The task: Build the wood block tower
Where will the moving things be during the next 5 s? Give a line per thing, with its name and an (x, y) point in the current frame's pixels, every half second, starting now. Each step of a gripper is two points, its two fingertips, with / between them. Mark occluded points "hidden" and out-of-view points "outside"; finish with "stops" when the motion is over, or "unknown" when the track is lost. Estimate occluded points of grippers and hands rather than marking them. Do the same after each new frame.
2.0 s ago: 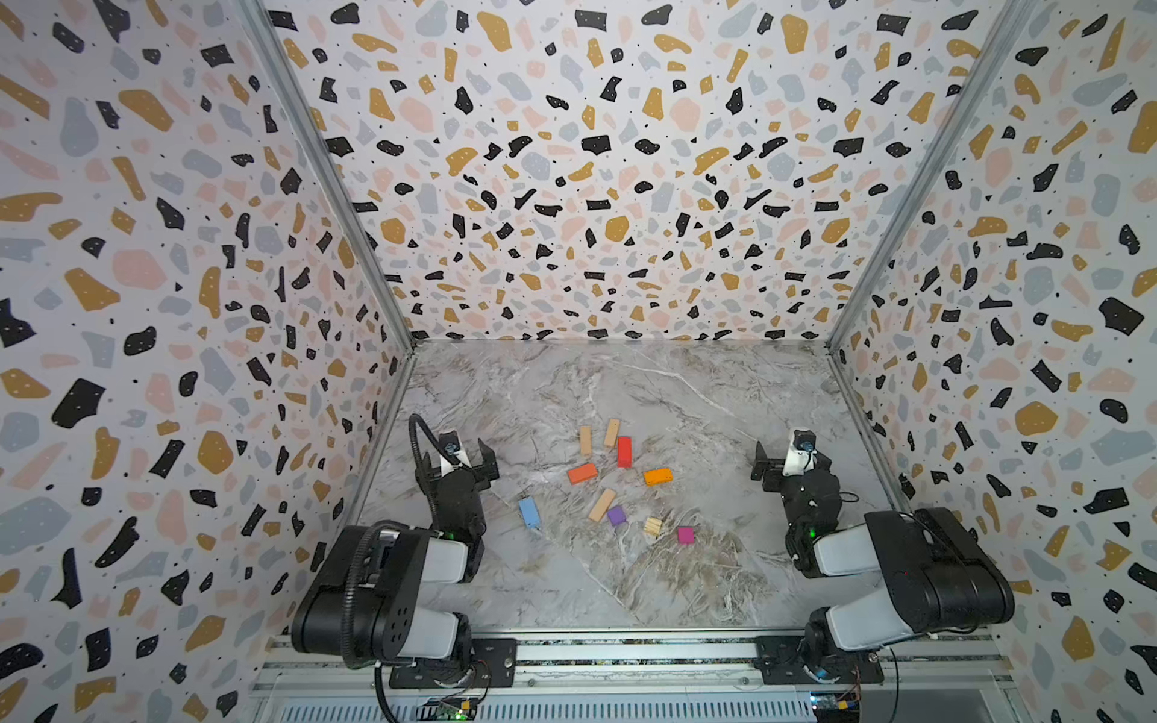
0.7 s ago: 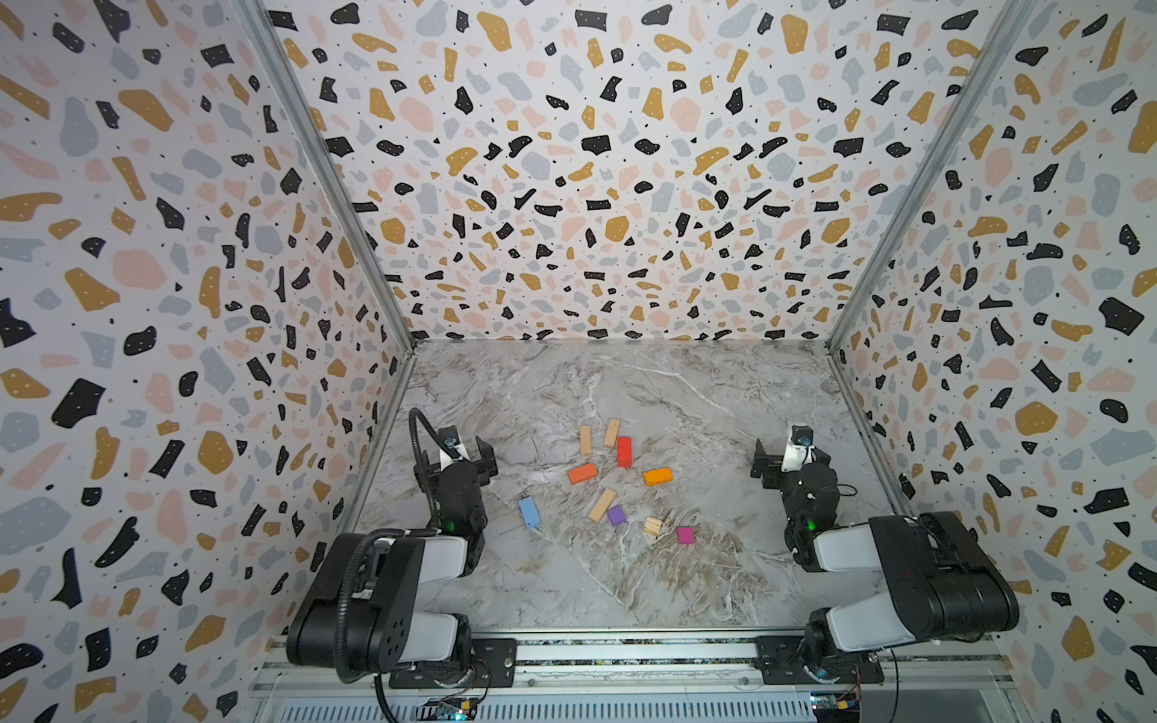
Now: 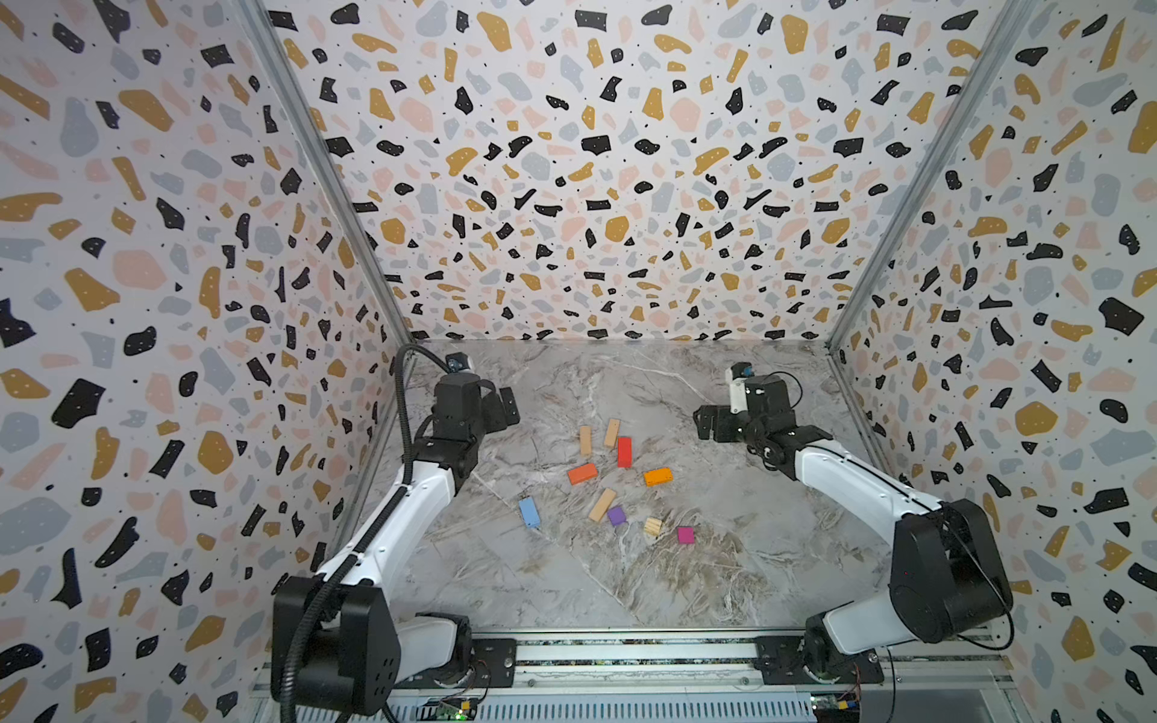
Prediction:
left gripper: (508, 389)/(468, 385) (550, 443)/(535, 430) (561, 440)/(545, 429) (555, 437)/(538, 426) stops
right gripper: (694, 416)/(721, 407) (636, 461)/(656, 443) (615, 499)/(636, 515) (596, 526)/(619, 542) (593, 523)/(615, 539) (591, 515)/(610, 530) (597, 505)/(608, 518) (624, 481)/(629, 495) (663, 457)/(665, 472) (656, 459)/(658, 474) (653, 457)/(653, 471)

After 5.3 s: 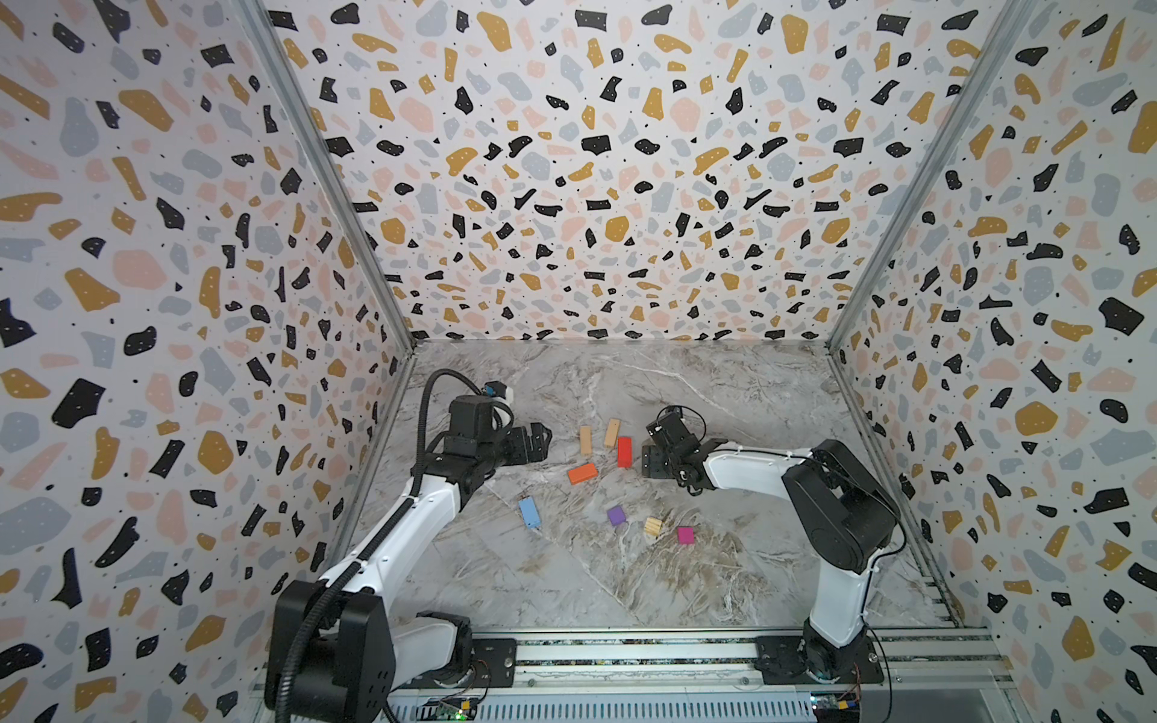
right gripper: (651, 455)/(651, 470) (647, 452)/(647, 472) (647, 452)/(647, 475) (631, 436)/(634, 459) (615, 422)/(623, 444) (601, 417)/(616, 434) (597, 422)/(616, 434) (597, 425)/(616, 434) (595, 427)/(612, 434) (598, 420)/(612, 428) (620, 455)/(633, 466)

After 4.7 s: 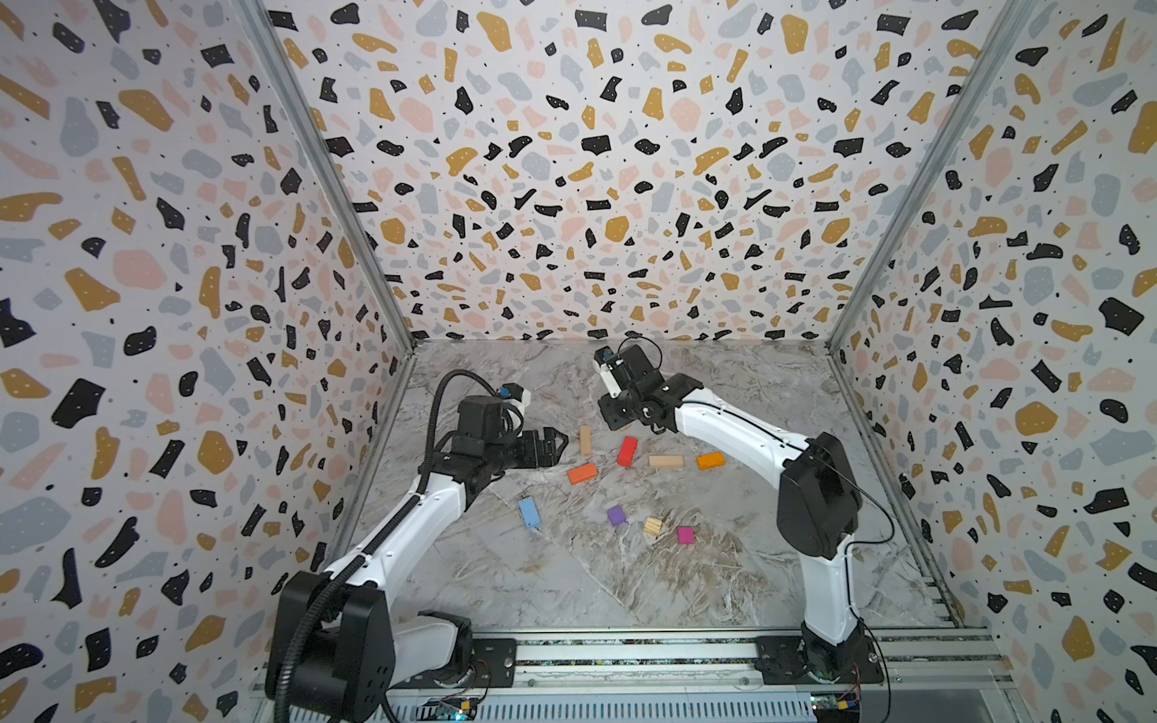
right gripper: (604, 414)/(616, 423) (631, 483)/(644, 495) (633, 497)/(645, 510) (630, 502)/(643, 515) (629, 504)/(642, 517) (625, 502)/(644, 524) (644, 502)/(660, 526) (649, 493)/(663, 519) (638, 495)/(652, 522) (628, 494)/(640, 521) (622, 493)/(633, 521)

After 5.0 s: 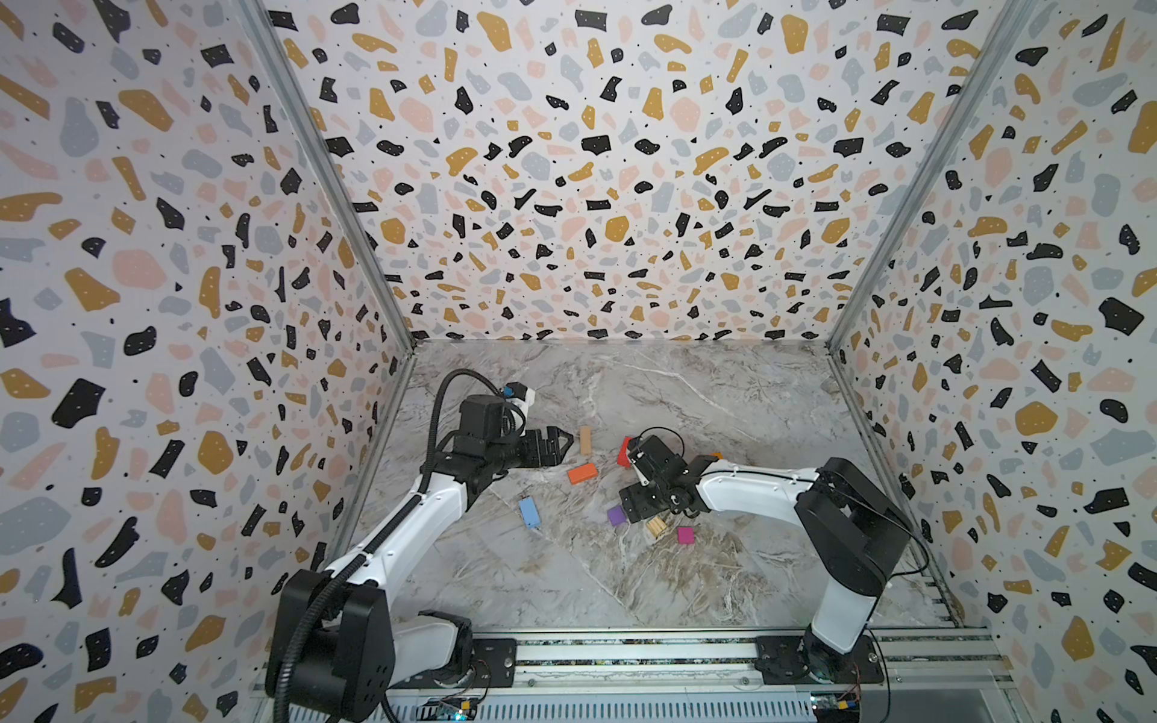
right gripper: (622, 493)/(633, 521) (623, 492)/(633, 517) (634, 489)/(639, 505) (655, 474)/(657, 488) (659, 475)/(661, 489) (654, 471)/(656, 485) stops

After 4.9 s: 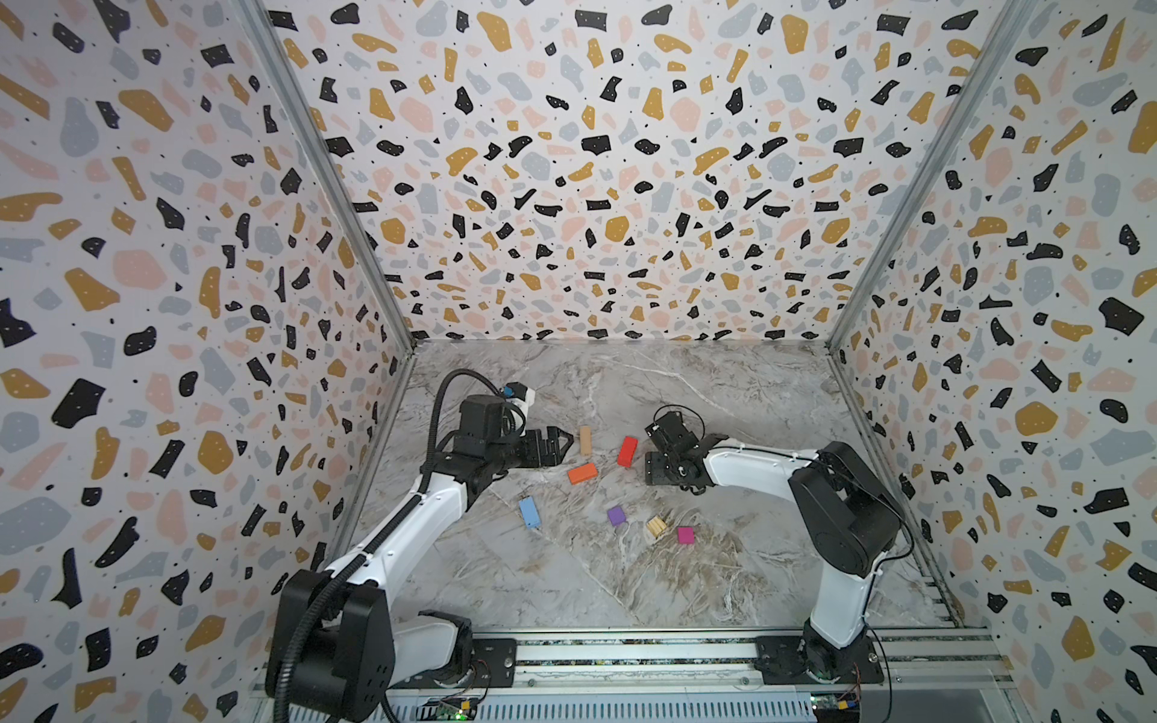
right gripper: (651, 465)/(653, 479) (651, 465)/(653, 479) (651, 465)/(653, 479) (651, 465)/(653, 479) (651, 464)/(653, 479) (649, 463)/(651, 480) (645, 457)/(647, 477) (639, 449)/(641, 471) (634, 440)/(635, 465) (639, 436)/(652, 436) (650, 449)/(668, 438)

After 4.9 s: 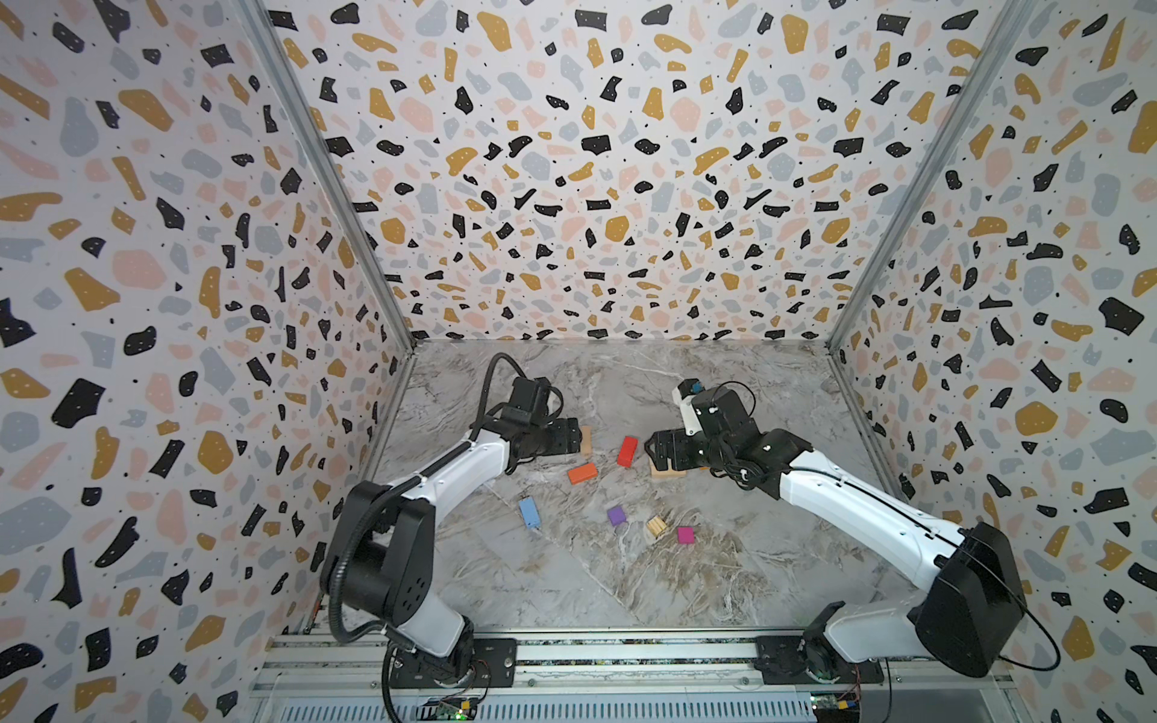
left gripper: (580, 436)/(557, 425) (592, 434)/(567, 429) (595, 438)/(573, 435) (594, 443)/(577, 441) (592, 442)/(578, 440) (614, 454)/(602, 447) (651, 483)/(641, 473) (675, 512)/(666, 501) stops
right gripper: (645, 445)/(663, 434) (663, 460)/(681, 448) (671, 465)/(689, 452) (675, 464)/(695, 451) (686, 457)/(706, 445) (713, 441)/(735, 431) (729, 435)/(755, 424) (749, 431)/(777, 422) (758, 427)/(789, 420) (759, 427)/(790, 419) (751, 439)/(781, 432)

